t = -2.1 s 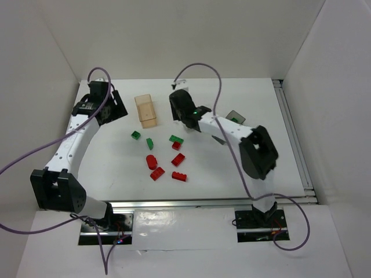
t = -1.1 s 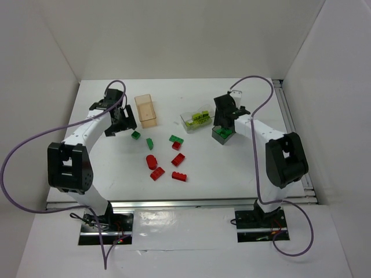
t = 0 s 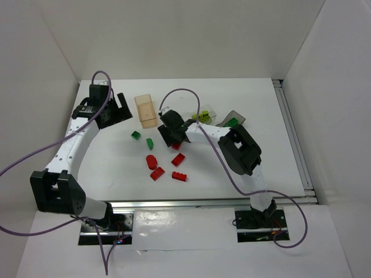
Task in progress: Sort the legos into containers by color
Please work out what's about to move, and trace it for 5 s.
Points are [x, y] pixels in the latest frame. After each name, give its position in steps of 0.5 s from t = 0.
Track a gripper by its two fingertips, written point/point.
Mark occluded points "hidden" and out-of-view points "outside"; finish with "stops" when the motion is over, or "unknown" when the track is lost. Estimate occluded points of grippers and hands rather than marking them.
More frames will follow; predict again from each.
flat green lego brick: hidden [177, 139] hidden hidden [233, 122] hidden hidden hidden hidden [233, 122] [233, 122]
square green lego brick: [136, 135] [136, 135] [136, 135] [136, 135] [136, 135] [136, 135] [136, 135] [142, 136] [193, 124] [219, 128] [220, 130]
robot's left gripper: [113, 122]/[130, 116] [111, 122]/[129, 115] [112, 124]/[129, 117] [115, 129]/[132, 122] [118, 138]/[134, 131] [125, 143]/[139, 138] [127, 137]/[140, 133] [137, 137]/[143, 135] [203, 116]/[209, 117] [215, 123]/[226, 124] [203, 122]/[217, 124]
robot's right gripper: [169, 142]/[179, 136] [173, 136]/[179, 133] [217, 113]/[223, 114] [229, 120]/[235, 122] [222, 116]/[235, 120] [211, 120]/[225, 123] [212, 121]/[226, 124] [218, 120]/[232, 124] [241, 117]/[256, 126] [258, 120]/[272, 133] [244, 121]/[260, 131]

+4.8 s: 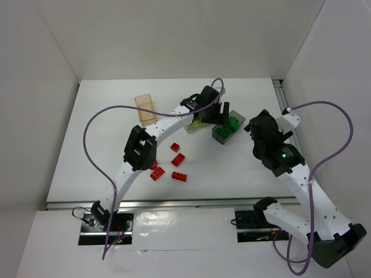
narrow green lego brick: hidden [150, 144] [150, 144] hidden hidden hidden [228, 123] stops
rounded red lego brick: [151, 162] [151, 162] [151, 162] [151, 162] [151, 162] [151, 162] [151, 160] [148, 140] [142, 117] [146, 114] [147, 114]
robot's left gripper: [215, 123]/[229, 125] [145, 100]/[163, 96] [97, 111]/[115, 101] [98, 119]/[115, 109] [132, 151]/[150, 147] [144, 164]/[161, 162] [146, 164]/[157, 162] [144, 144]/[154, 142] [138, 120]/[147, 117] [136, 112]/[153, 107] [130, 108]/[148, 102]
robot's right gripper: [255, 122]/[269, 134] [201, 134]/[218, 136] [149, 138]/[164, 133] [148, 145]/[152, 144] [191, 111]/[195, 111] [234, 113]/[238, 115] [227, 117]/[243, 123] [235, 104]/[252, 113] [224, 119]/[242, 126] [192, 138]/[210, 138] [170, 146]/[185, 140]

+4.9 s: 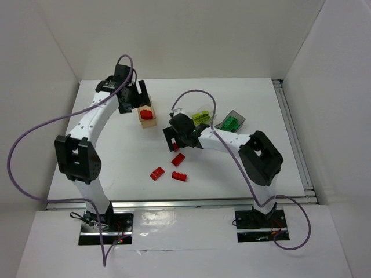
small square red lego brick: [175, 147] [175, 147] [175, 147] hidden hidden [150, 122] stops
rectangular red lego brick: [157, 173] [157, 173] [157, 173] [157, 173] [157, 173] [157, 173] [157, 173] [152, 155] [143, 122] [140, 105] [142, 106]
robot's left gripper: [132, 111]/[149, 105] [110, 106]/[128, 98] [105, 109]/[123, 100] [108, 118]/[125, 109] [111, 158]/[128, 149] [129, 166]/[147, 162] [148, 168]/[165, 173] [152, 169]/[157, 170] [141, 119]/[146, 118] [137, 104]/[145, 102] [134, 99]/[151, 95]
robot's right gripper: [172, 146]/[188, 140] [168, 147]/[178, 141] [168, 149]/[179, 143] [169, 143]/[174, 140] [141, 112]/[147, 110] [149, 113]/[162, 108] [192, 123]/[208, 123] [190, 140]/[205, 142] [178, 154]/[194, 155] [172, 155]/[188, 157] [173, 157]/[182, 158]

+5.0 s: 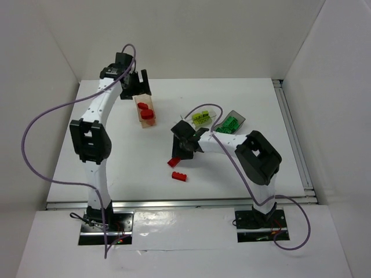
rectangular red lego brick: [174, 161] [173, 157] [155, 129] [150, 120] [149, 115] stops
long red lego brick: [179, 176] [179, 176] [179, 176] [179, 176] [179, 176] [179, 176] hidden [179, 176] [180, 177] [170, 164] [153, 122]
robot's left gripper: [133, 98]/[150, 94] [126, 110]/[144, 106] [106, 122]/[124, 115] [104, 138]/[122, 129] [130, 147]/[147, 142] [165, 170]/[181, 175] [170, 179]/[186, 187] [172, 172]/[189, 179] [172, 173]/[187, 177] [161, 156]/[175, 157] [144, 100]/[156, 97]
robot's right gripper: [173, 157]/[181, 158] [172, 153]/[179, 154] [154, 124]/[162, 124] [144, 111]/[161, 112] [169, 110]/[183, 111] [202, 131]/[220, 136] [209, 131]/[227, 136] stops

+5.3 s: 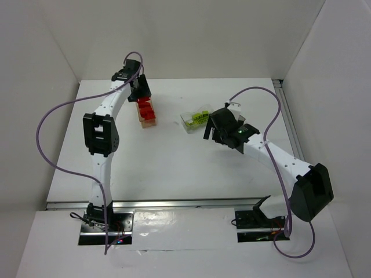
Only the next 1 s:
robot's left gripper: [137, 100]/[149, 96] [140, 98]/[156, 93] [139, 101]/[157, 97]
robot's right gripper: [209, 134]/[227, 138] [208, 134]/[227, 139] [221, 130]/[240, 137]

